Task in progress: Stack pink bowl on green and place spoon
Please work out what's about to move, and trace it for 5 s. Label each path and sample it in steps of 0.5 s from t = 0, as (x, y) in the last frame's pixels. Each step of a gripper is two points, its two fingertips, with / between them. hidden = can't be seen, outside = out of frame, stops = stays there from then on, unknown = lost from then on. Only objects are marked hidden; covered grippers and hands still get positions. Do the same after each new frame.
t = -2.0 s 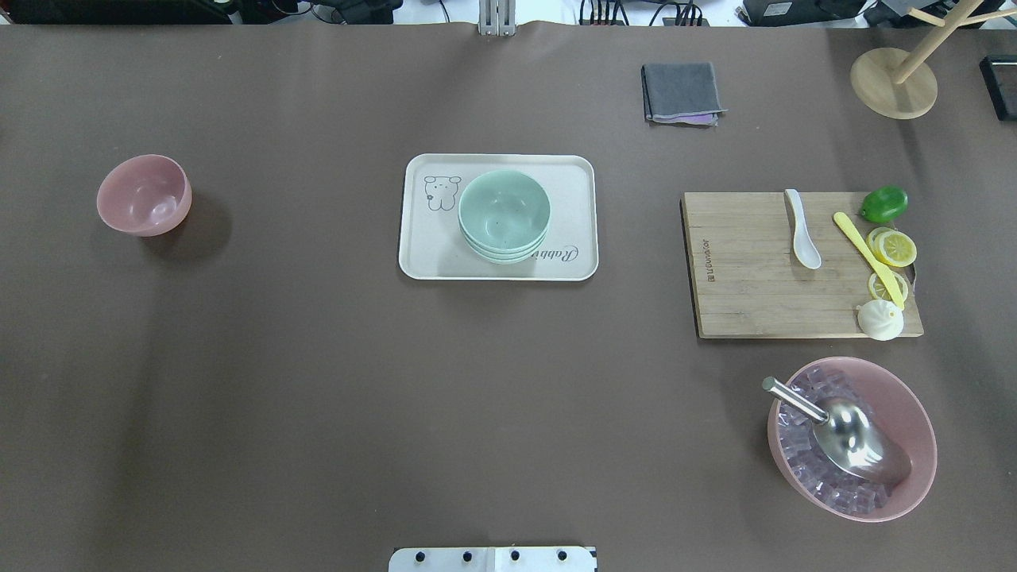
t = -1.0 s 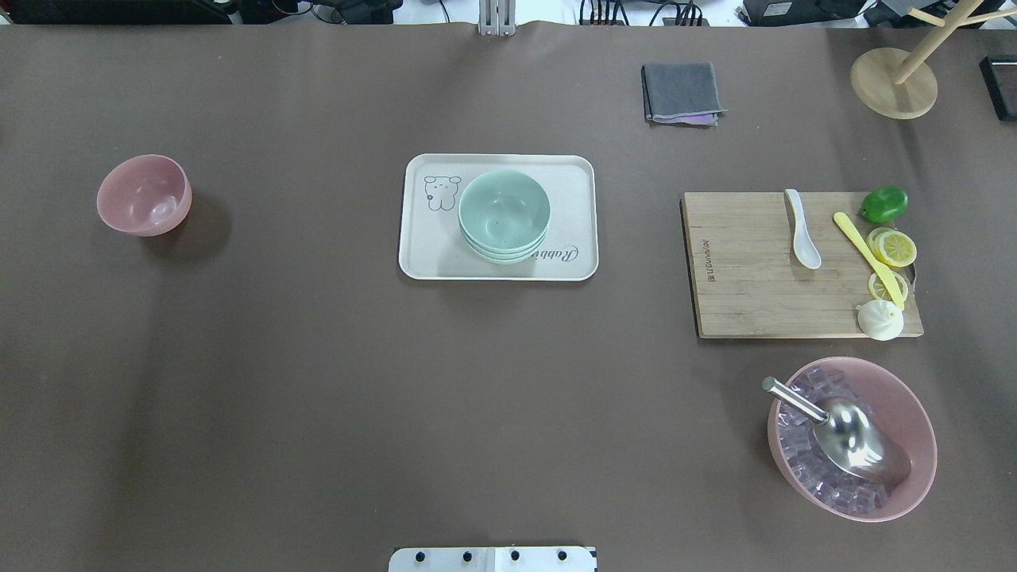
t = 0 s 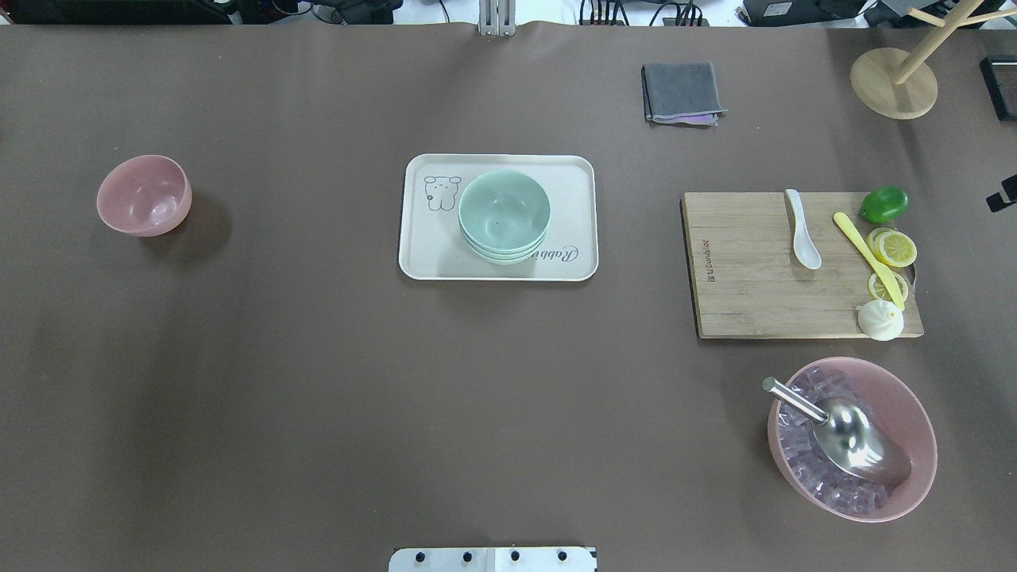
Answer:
small pink bowl: (145, 195) (145, 195) (145, 195) (148, 208) (195, 176) (326, 128) (460, 162) (499, 179) (510, 188) stops
robot's left gripper: outside (18, 187)/(74, 187) (70, 209)/(118, 211) (96, 221)/(126, 223) (151, 189)/(154, 189) (294, 138)/(297, 138) (423, 174)/(426, 174) (465, 215)/(468, 214) (473, 215)/(476, 214) (468, 202)/(471, 201) (463, 199)/(466, 198)
robot's right gripper: (979, 204)/outside (913, 194)/(966, 187) (885, 188)/(939, 182) (879, 188)/(933, 181) (875, 179)/(929, 172) (851, 168)/(906, 163) (819, 187)/(874, 185) (816, 192)/(871, 191) (810, 193)/(865, 192) (800, 191)/(855, 189) (797, 192)/(853, 191)

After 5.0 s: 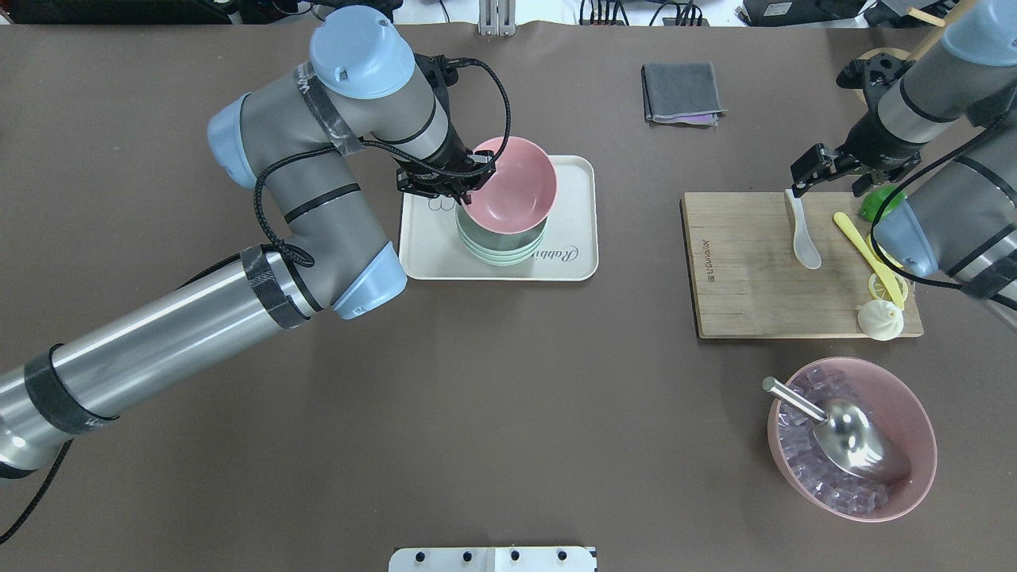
white soup spoon: (803, 234) (803, 234) (803, 234) (803, 234) (806, 236) (791, 222) (735, 197) (641, 189) (543, 183) (519, 210) (525, 221)
robot's left gripper: (463, 198)/(466, 198) (439, 190)/(474, 184) (366, 170)/(424, 158) (332, 156)/(390, 144) (325, 149)/(384, 137) (313, 147)/(372, 135) (201, 160)/(260, 155) (88, 213)/(144, 214) (79, 217)/(136, 218) stops
robot's right gripper: (797, 192)/(853, 191) (792, 197)/(847, 196) (788, 207)/(842, 206) (788, 224)/(831, 223) (793, 228)/(817, 228) (796, 223)/(799, 223) (728, 179)/(731, 179) (607, 163)/(611, 165) (534, 167)/(537, 169) (512, 167)/(541, 183) (583, 159)/(640, 181)

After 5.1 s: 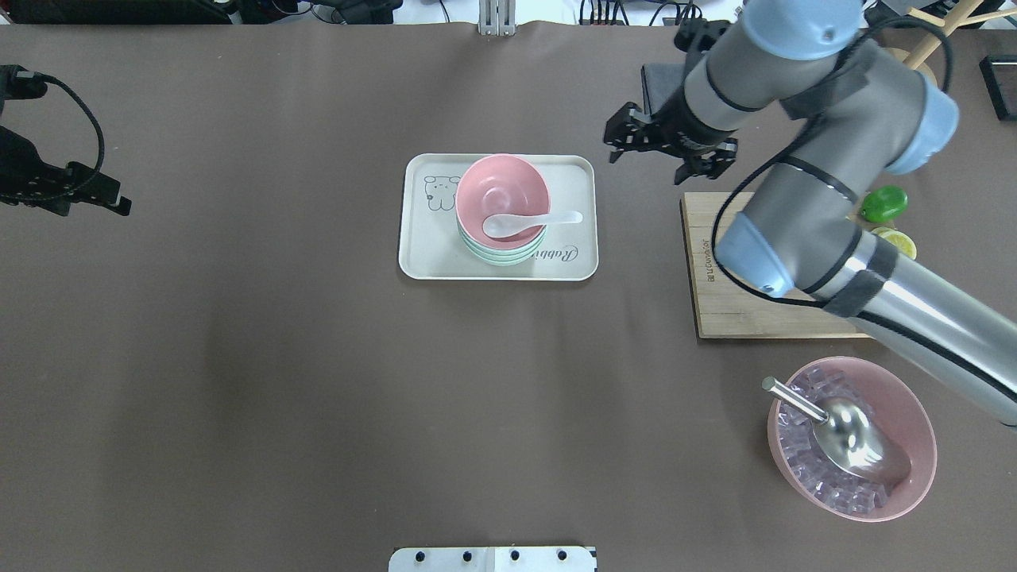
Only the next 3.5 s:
robot's left gripper: (70, 209)/(127, 209) outside/(29, 209) outside outside outside outside stops
robot's right gripper: (613, 158)/(671, 177) (820, 164)/(881, 161) (985, 169)/outside (1015, 175)/outside (1015, 183)/outside outside (1014, 196)/outside (994, 203)/outside

